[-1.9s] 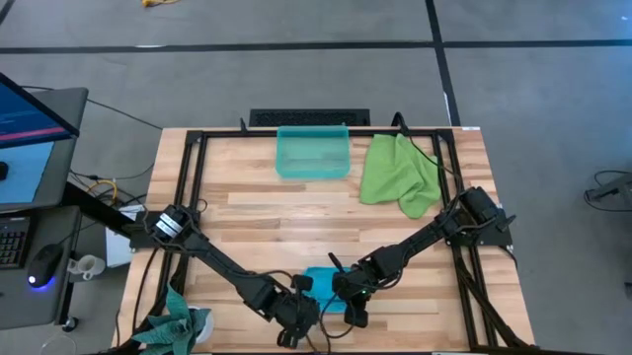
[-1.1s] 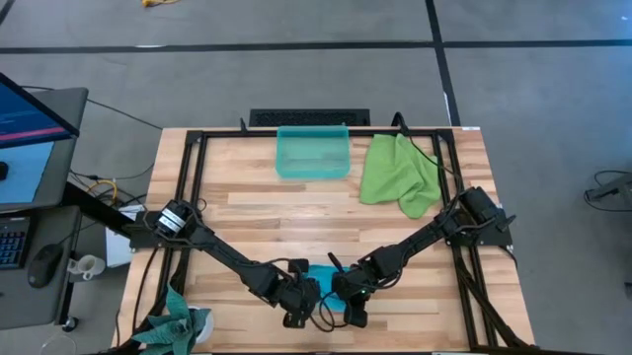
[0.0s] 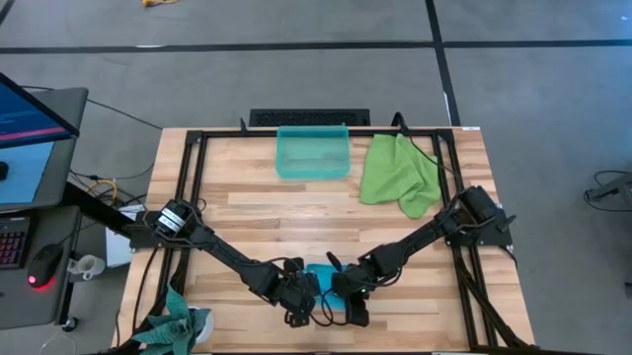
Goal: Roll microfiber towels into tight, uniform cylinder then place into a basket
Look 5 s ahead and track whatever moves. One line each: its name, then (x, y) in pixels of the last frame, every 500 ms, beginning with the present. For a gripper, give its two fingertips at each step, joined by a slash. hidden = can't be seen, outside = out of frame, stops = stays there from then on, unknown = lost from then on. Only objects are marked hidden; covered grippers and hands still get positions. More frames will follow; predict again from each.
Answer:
robot's right gripper: (348, 313)/(348, 303) (354, 293)/(353, 283) (351, 310)/(348, 301) (349, 305)/(345, 295) (351, 298)/(349, 288) (363, 290)/(361, 281) (348, 315)/(345, 307) (343, 297)/(342, 291) stops

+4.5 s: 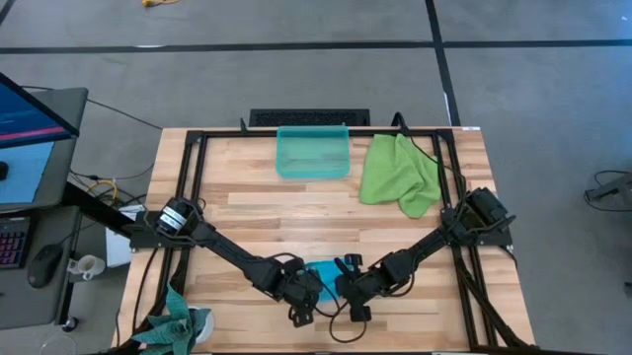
robot's left gripper: (308, 292)/(309, 300) (308, 293)/(309, 302) (327, 299)/(326, 308) (326, 290)/(326, 298) (322, 287)/(322, 296) (321, 288)/(322, 297) (322, 287)/(323, 296) (322, 287)/(323, 295) (322, 286)/(323, 295) (320, 284)/(321, 293) (308, 290)/(307, 298)
robot's right gripper: (343, 294)/(343, 288) (344, 295)/(343, 289) (344, 295)/(343, 289) (344, 295)/(343, 289) (343, 295)/(343, 289) (353, 301)/(352, 290) (360, 298)/(359, 290) (350, 300)/(347, 288) (348, 294)/(345, 281) (347, 289)/(346, 286) (347, 290)/(346, 287)

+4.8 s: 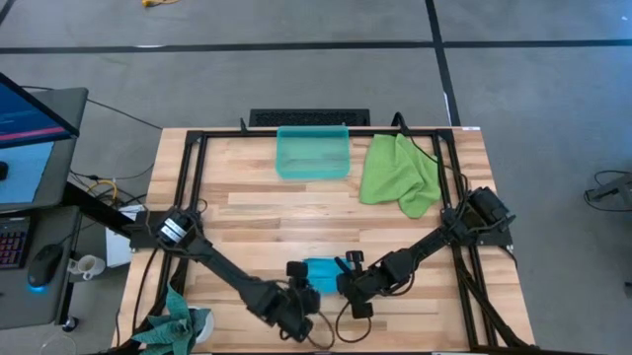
blue microfiber towel: (328, 277) (328, 278) (329, 280) (329, 281) (332, 291) (334, 300) (335, 301) (336, 302) (338, 305) stops
robot's left gripper: (313, 286)/(312, 295) (308, 285)/(307, 293) (309, 281)/(308, 295) (304, 289)/(304, 293) (300, 326)/(300, 328) (302, 304)/(303, 306) (306, 297)/(306, 299) (305, 299)/(305, 301) (299, 297)/(301, 304) (293, 298)/(292, 307) (319, 326)/(316, 334)
robot's right gripper: (347, 290)/(346, 287) (346, 290)/(346, 287) (346, 290)/(346, 287) (347, 302)/(346, 299) (354, 334)/(353, 331) (356, 332)/(355, 330) (356, 323)/(356, 321) stops

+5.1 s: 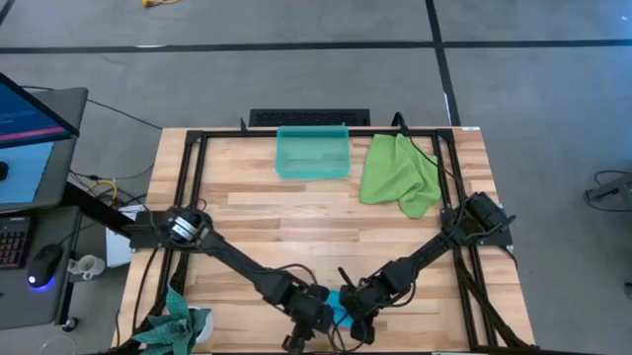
blue microfiber towel: (339, 308) (339, 308) (337, 305) (337, 305) (337, 306) (337, 306) (337, 303) (337, 301) (339, 296) (343, 291) (345, 286)
robot's left gripper: (319, 330)/(315, 338) (321, 321)/(318, 330) (324, 305)/(322, 314) (324, 303)/(322, 312) (325, 313)/(322, 323) (322, 303)/(320, 312) (318, 294)/(318, 303) (316, 295)/(316, 303) (317, 295)/(318, 303) (319, 292)/(322, 300) (322, 286)/(325, 293)
robot's right gripper: (355, 322)/(355, 320) (355, 322)/(355, 320) (355, 323)/(355, 321) (355, 323)/(355, 321) (355, 322)/(355, 321) (354, 322)/(355, 320) (354, 324)/(355, 321) (353, 328)/(355, 317) (362, 310)/(364, 298) (355, 312)/(355, 298) (353, 303)/(353, 299)

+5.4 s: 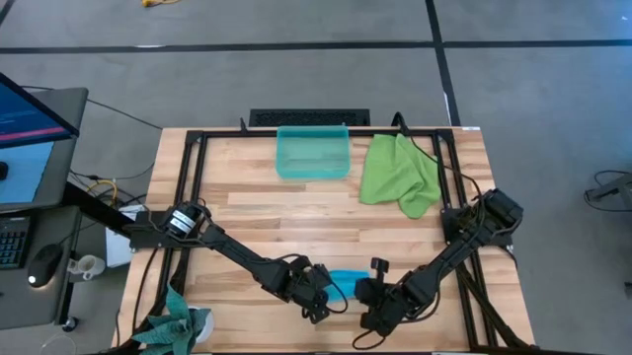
robot's left gripper: (322, 286)/(325, 293) (322, 286)/(325, 293) (323, 284)/(326, 292) (324, 284)/(326, 292) (341, 292)/(341, 301) (338, 284)/(338, 292) (331, 280)/(333, 288) stops
robot's right gripper: (356, 290)/(357, 289) (356, 282)/(357, 282) (357, 278)/(357, 277) (358, 276)/(359, 276) (358, 276)/(358, 276) (358, 277)/(358, 277) (356, 278)/(357, 275) (355, 275)/(358, 267) (369, 291)/(371, 282) (353, 297)/(353, 281) (352, 292)/(352, 276)

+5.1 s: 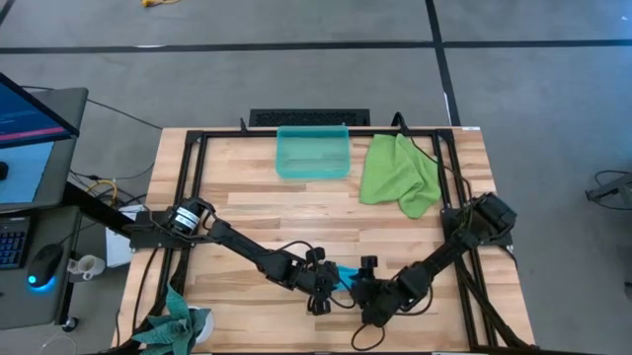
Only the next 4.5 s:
blue microfiber towel: (343, 277) (340, 276) (337, 276) (337, 276) (337, 276) (337, 276) (336, 275) (334, 269) (330, 257) (321, 233)
robot's left gripper: (330, 280)/(331, 288) (326, 279)/(326, 288) (318, 283)/(317, 291) (320, 285)/(318, 294) (321, 277)/(318, 291) (317, 273)/(315, 287) (317, 272)/(316, 281) (316, 270)/(316, 272) (314, 262)/(314, 264) (306, 232)/(306, 234)
robot's right gripper: (353, 292)/(352, 277) (351, 284)/(352, 277) (351, 283)/(351, 277) (350, 283)/(350, 278) (350, 283)/(350, 278) (350, 283)/(350, 278) (350, 283)/(350, 278) (348, 282)/(349, 278) (347, 273)/(347, 270) (335, 242)/(335, 240)

